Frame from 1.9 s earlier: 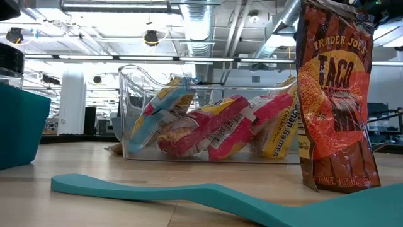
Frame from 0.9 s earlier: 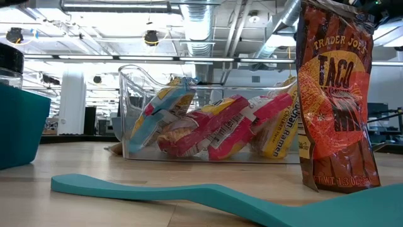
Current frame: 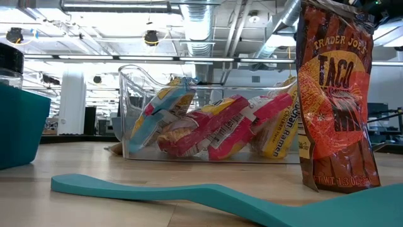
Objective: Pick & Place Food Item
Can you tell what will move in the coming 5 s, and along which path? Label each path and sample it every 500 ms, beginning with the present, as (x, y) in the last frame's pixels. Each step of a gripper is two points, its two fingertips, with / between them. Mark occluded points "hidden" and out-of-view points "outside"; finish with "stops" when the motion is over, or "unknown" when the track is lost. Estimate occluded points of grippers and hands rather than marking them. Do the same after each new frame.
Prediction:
robot's left gripper: outside (152, 8)/outside (148, 5)/outside outside outside stops
robot's right gripper: (294, 37)/(294, 38) (295, 38)/(294, 38) (295, 38)/(294, 38) (295, 38)/(294, 38) (290, 21)/(290, 21) (309, 5)/(309, 6) (319, 23)/(319, 23) (343, 16)/(343, 16) (350, 42)/(340, 47) (367, 31)/(336, 47) (373, 25)/(342, 42)

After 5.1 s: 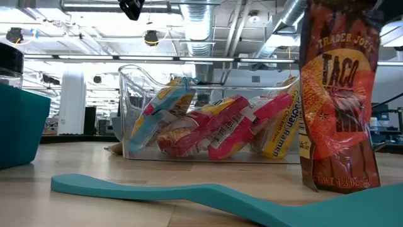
taco seasoning packet: (339, 95) (346, 91) (338, 95) (334, 97) (334, 96) (334, 96) (334, 96) (330, 98) (329, 98) (310, 49) (254, 24)
robot's right gripper: (368, 25)/(339, 42) (397, 17)/(359, 39) (401, 32)/(363, 50) (394, 17)/(356, 38) (377, 16)/(344, 36) (368, 56)/(338, 68) (363, 49)/(344, 58) (352, 55)/(351, 55) (351, 55)/(351, 55) (322, 14)/(322, 14) outside

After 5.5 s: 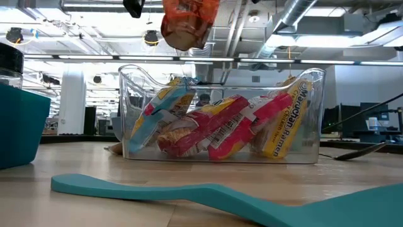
taco seasoning packet: (190, 8) (196, 18) (197, 21) (193, 19) (189, 18) (186, 14) (181, 8) stops
robot's right gripper: outside (216, 1)/(216, 1) (215, 3)/(215, 3) (210, 1)/(210, 1) (213, 6)/(213, 6) outside outside outside outside stops

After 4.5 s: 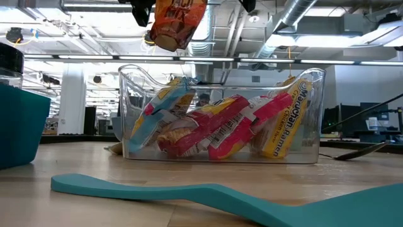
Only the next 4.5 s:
taco seasoning packet: (180, 9) (178, 8) (176, 8) (174, 8) (122, 2) (88, 5) (66, 17) (42, 31) (36, 37) (32, 34)
robot's left gripper: outside outside outside outside outside outside outside (57, 8)/(57, 8) (43, 16)/(43, 16) (42, 10)/(42, 10)
robot's right gripper: outside outside outside/(203, 1) (223, 0)/(224, 7) (236, 15)/(238, 19) (240, 27)/(242, 31) (240, 27)/(242, 31) (239, 26)/(241, 29) stops

